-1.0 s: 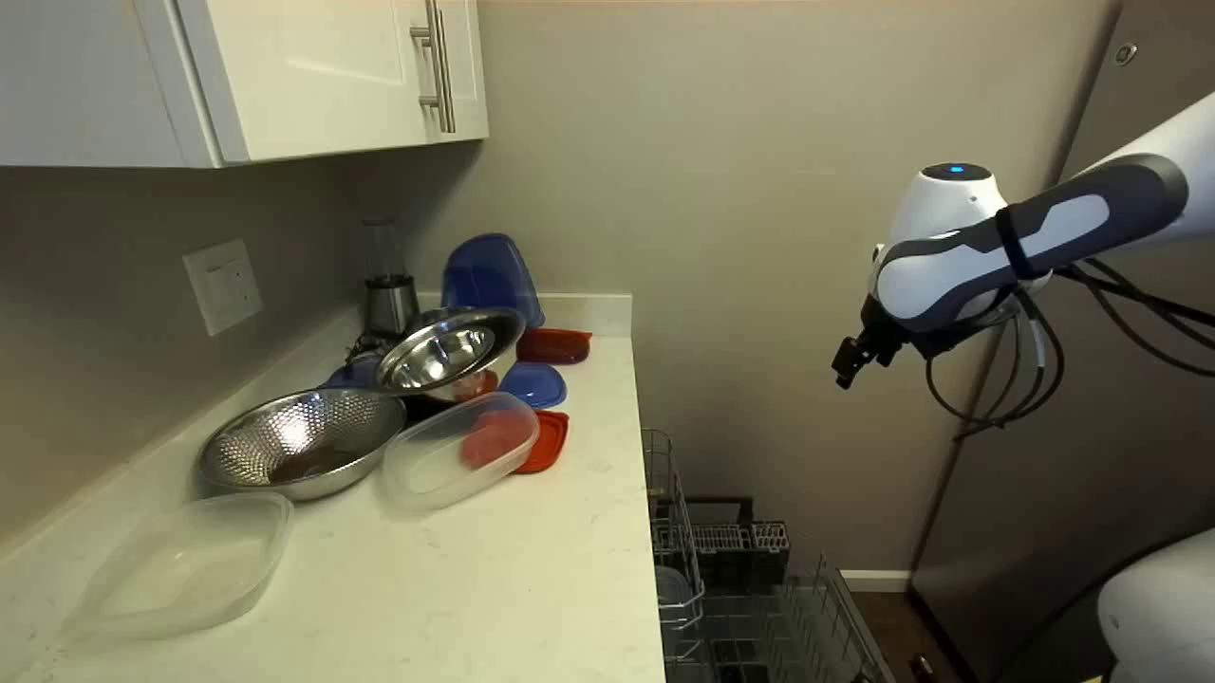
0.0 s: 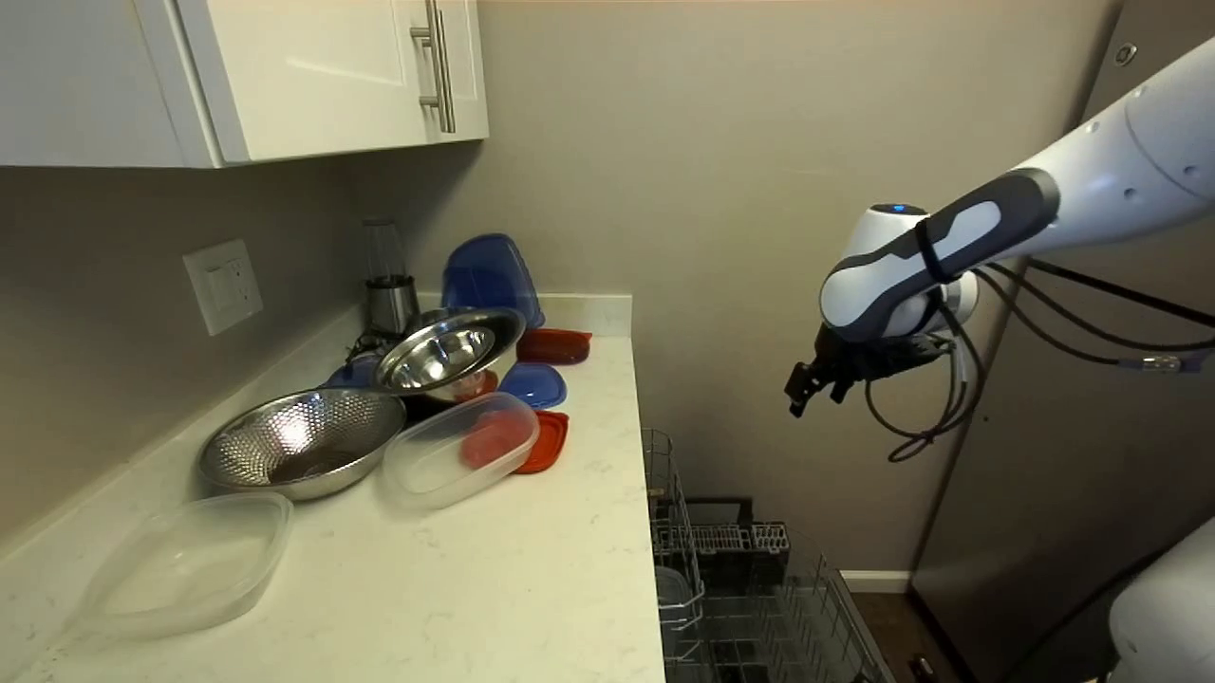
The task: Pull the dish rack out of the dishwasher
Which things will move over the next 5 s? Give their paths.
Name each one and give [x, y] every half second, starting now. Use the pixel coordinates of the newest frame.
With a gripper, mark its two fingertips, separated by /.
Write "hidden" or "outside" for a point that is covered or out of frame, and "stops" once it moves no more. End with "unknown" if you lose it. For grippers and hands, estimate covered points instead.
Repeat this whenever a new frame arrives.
gray wire dish rack: [589, 548] [589, 548] [589, 548] [589, 548] [589, 548] [589, 548] [596, 548] [619, 549] [643, 550] [666, 550] [686, 551]
black robot gripper: [794, 415]/[835, 402] [721, 431]/[763, 431] [680, 445]/[721, 450] [665, 458]/[703, 465] [662, 472]/[696, 480] [670, 486]/[703, 495] [681, 493]/[709, 501] [705, 495]/[728, 502] [729, 496]/[748, 504] [752, 497]/[767, 504] [770, 495]/[783, 501]

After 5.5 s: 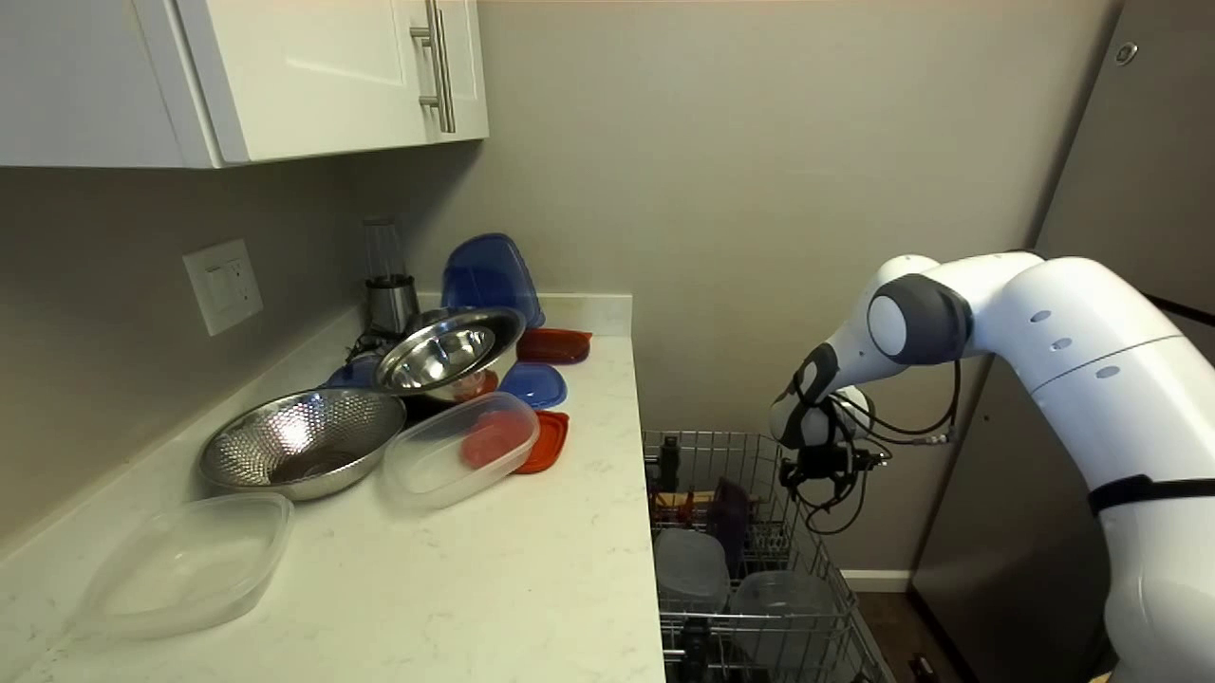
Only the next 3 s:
gray wire dish rack: [704, 552] [709, 552] [728, 554] stops
black robot gripper: [788, 493]/[799, 499] [791, 496]/[802, 501] [801, 499]/[817, 505] [799, 481]/[834, 489] [775, 433]/[814, 433] [751, 423]/[793, 427] [744, 421]/[786, 427]

